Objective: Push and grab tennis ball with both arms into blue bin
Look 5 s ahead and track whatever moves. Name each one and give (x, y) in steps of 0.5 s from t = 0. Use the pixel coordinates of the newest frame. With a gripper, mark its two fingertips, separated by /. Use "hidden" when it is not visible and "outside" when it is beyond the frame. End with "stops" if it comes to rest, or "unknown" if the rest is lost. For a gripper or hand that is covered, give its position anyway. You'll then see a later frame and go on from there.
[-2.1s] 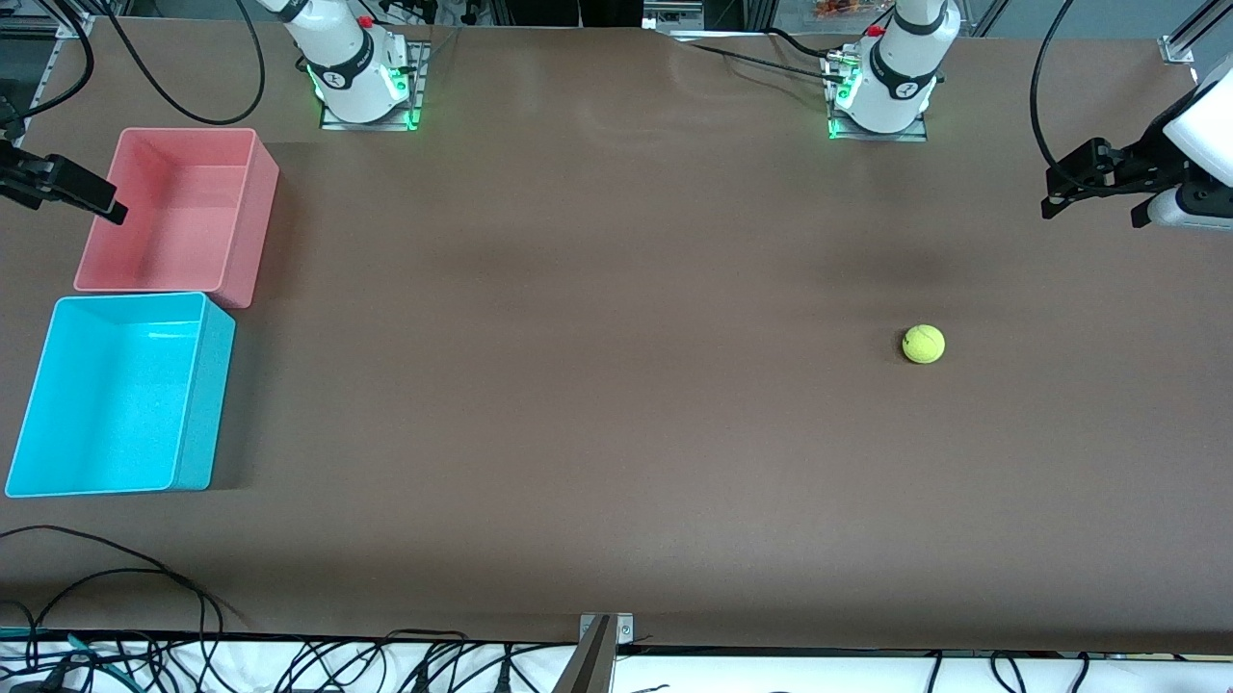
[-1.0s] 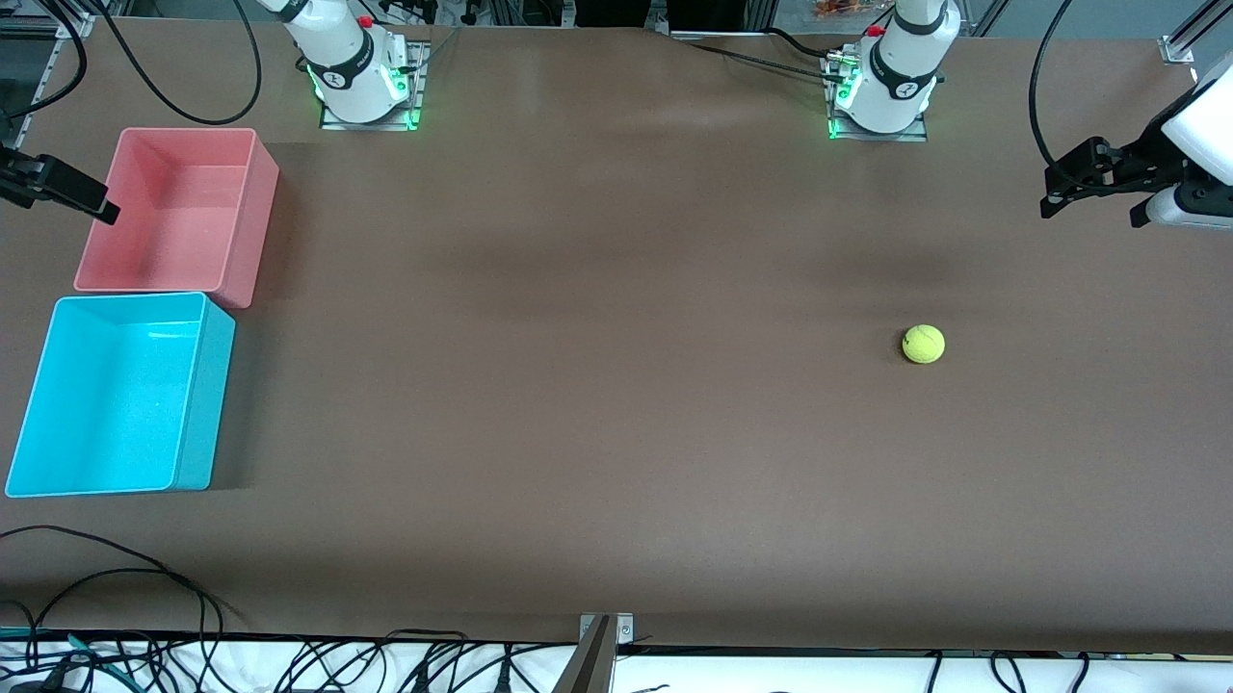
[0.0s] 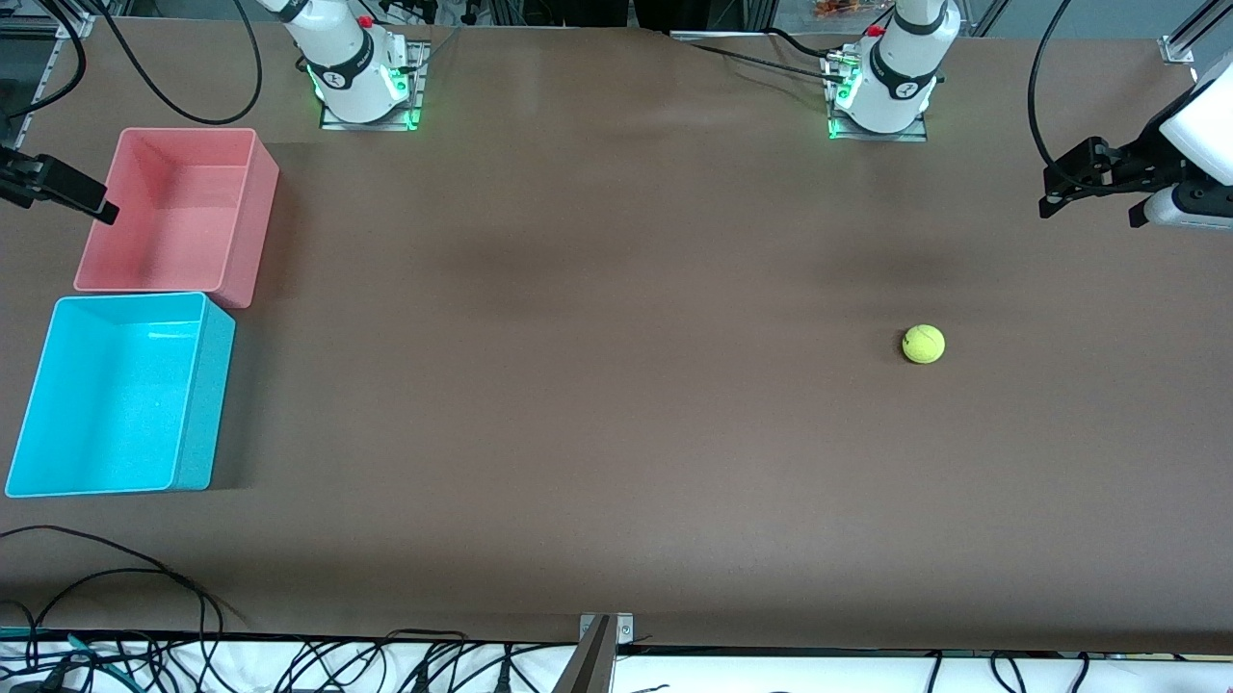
robot's right gripper: (35, 201)/(111, 216) (32, 201)/(108, 216) (26, 200)/(101, 216) (23, 199)/(99, 216) (21, 199)/(97, 216) (21, 199)/(96, 216) (16, 198)/(91, 215) stops

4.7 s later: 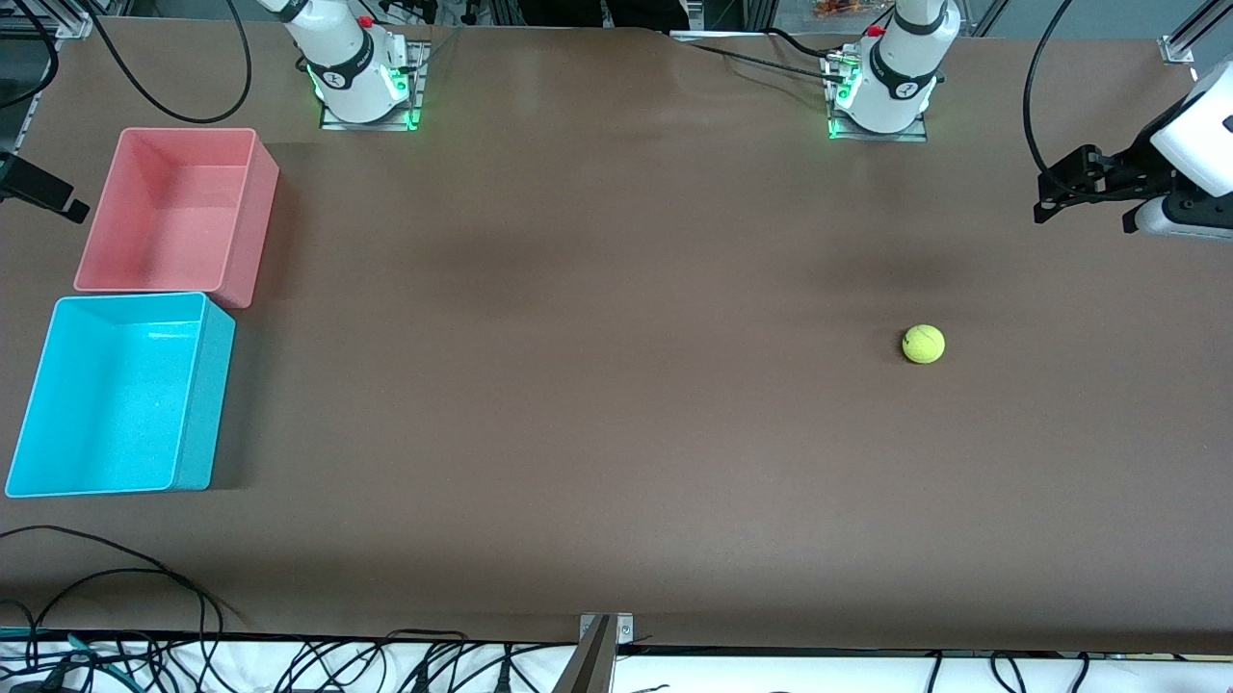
robot's left gripper: (1041, 214)/(1121, 223) (1045, 216)/(1125, 224) (1045, 216)/(1125, 225) (1037, 245)/(1113, 251) (1020, 275)/(1091, 279) (995, 298)/(1059, 301) (958, 310)/(1014, 313) (965, 307)/(983, 311) (988, 307)/(989, 308) (976, 309)/(976, 310) (967, 330)/(967, 330)

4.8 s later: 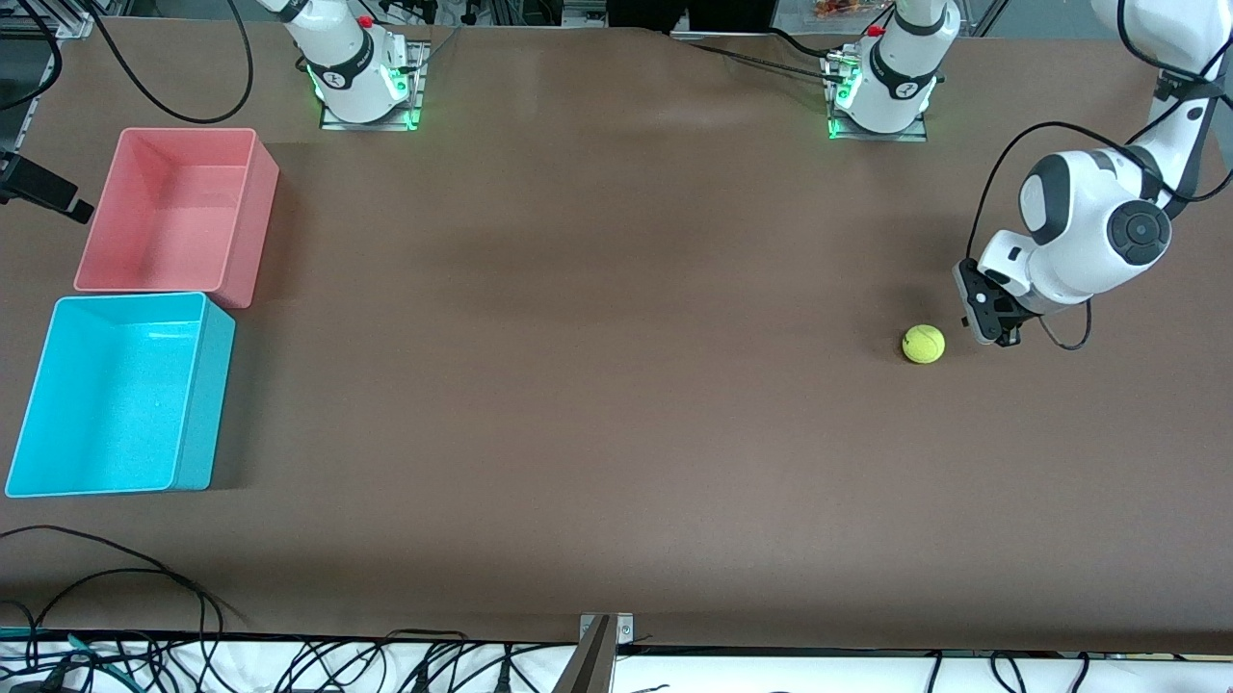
yellow tennis ball: (923, 345) (923, 345) (923, 345) (923, 345) (923, 345) (923, 345) (860, 344) (752, 343) (659, 330) (571, 309) (511, 286)
robot's left gripper: (967, 322)/(968, 323) (966, 341)/(966, 342) (964, 355)/(964, 355) (955, 355)/(955, 355) (945, 353)/(945, 353) (943, 347)/(943, 347) (892, 348)/(892, 348) (877, 344)/(877, 344) (898, 346)/(899, 347) (929, 333)/(939, 355) (961, 312)/(993, 363)
robot's right gripper: (12, 197)/(86, 215) (12, 197)/(86, 215) (12, 197)/(86, 215) (12, 197)/(86, 215) (12, 197)/(86, 215) (12, 197)/(86, 215) (14, 198)/(88, 215) (18, 200)/(91, 217) (80, 222)/(154, 234) (162, 225)/(231, 229) (263, 234)/(325, 232)

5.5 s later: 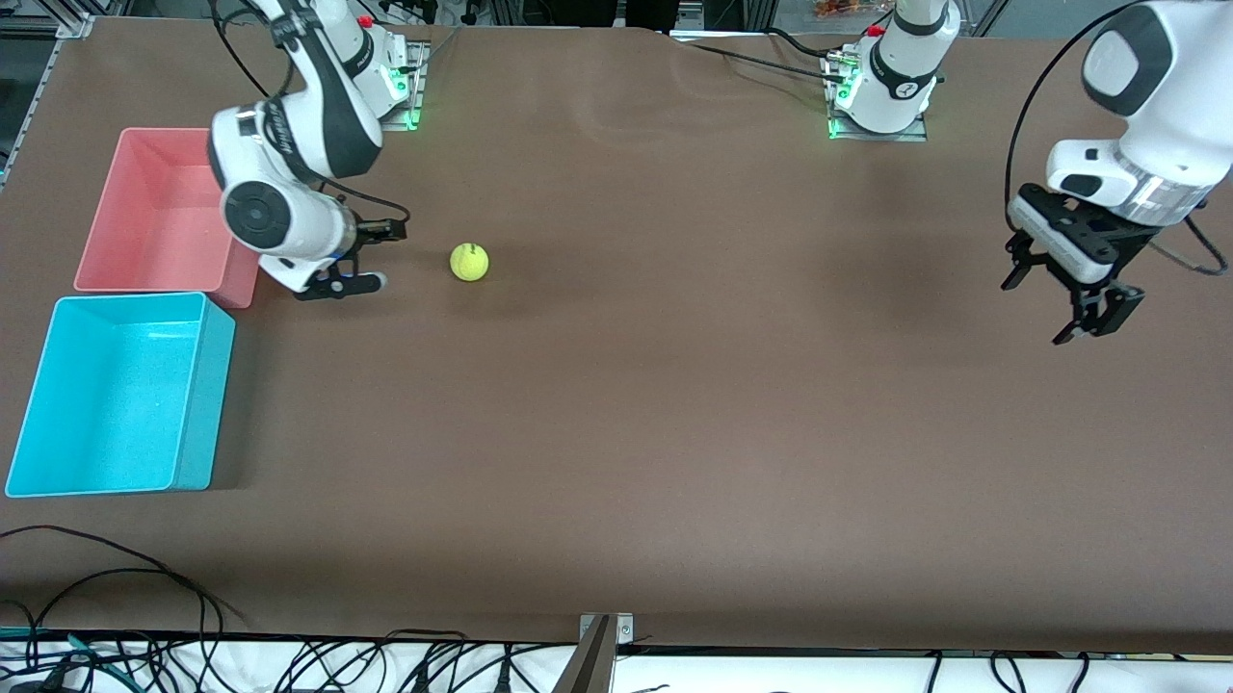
yellow tennis ball: (468, 262) (445, 245) (433, 248) (423, 254) (413, 260) (313, 288) (180, 304) (164, 336) (168, 340) (182, 345) (193, 348)
robot's left gripper: (1010, 290)/(1058, 339) (1024, 246)/(1089, 289) (1063, 192)/(1141, 229) (1078, 183)/(1160, 218) (1077, 172)/(1159, 206) (1077, 171)/(1159, 204) (1047, 173)/(1123, 181) (1029, 181)/(1104, 188) (1018, 190)/(1093, 200) (1042, 195)/(1116, 201) (1048, 200)/(1125, 205)
robot's right gripper: (340, 242)/(393, 235) (391, 245)/(440, 237) (402, 238)/(448, 230) (411, 239)/(445, 233) (405, 254)/(438, 248) (284, 286)/(324, 279) (161, 306)/(201, 293) (146, 343)/(180, 326) (161, 346)/(190, 328) (160, 353)/(195, 330) (146, 358)/(187, 332)

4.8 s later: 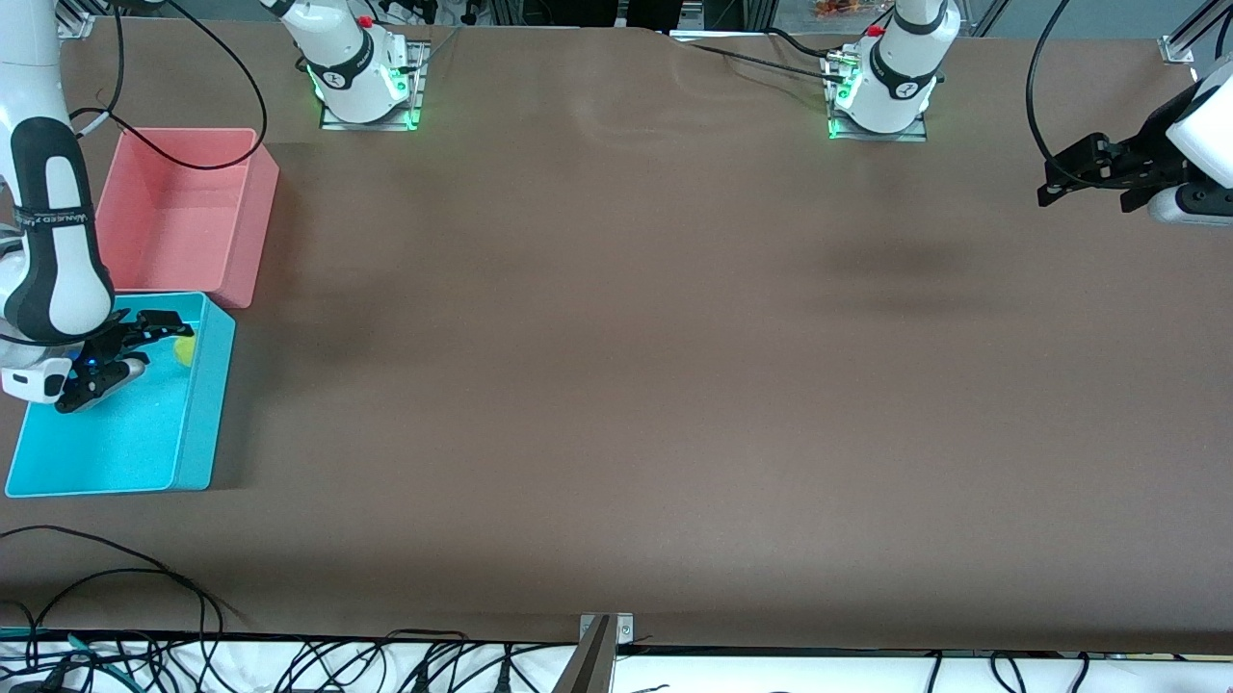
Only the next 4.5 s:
robot's right gripper: (149, 359)/(189, 332) (129, 346)/(171, 322) (81, 316)/(141, 302) (46, 284)/(116, 279) (5, 243)/(86, 242) (77, 221)/(151, 222) (96, 229)/(168, 230) (91, 233)/(164, 234) stops

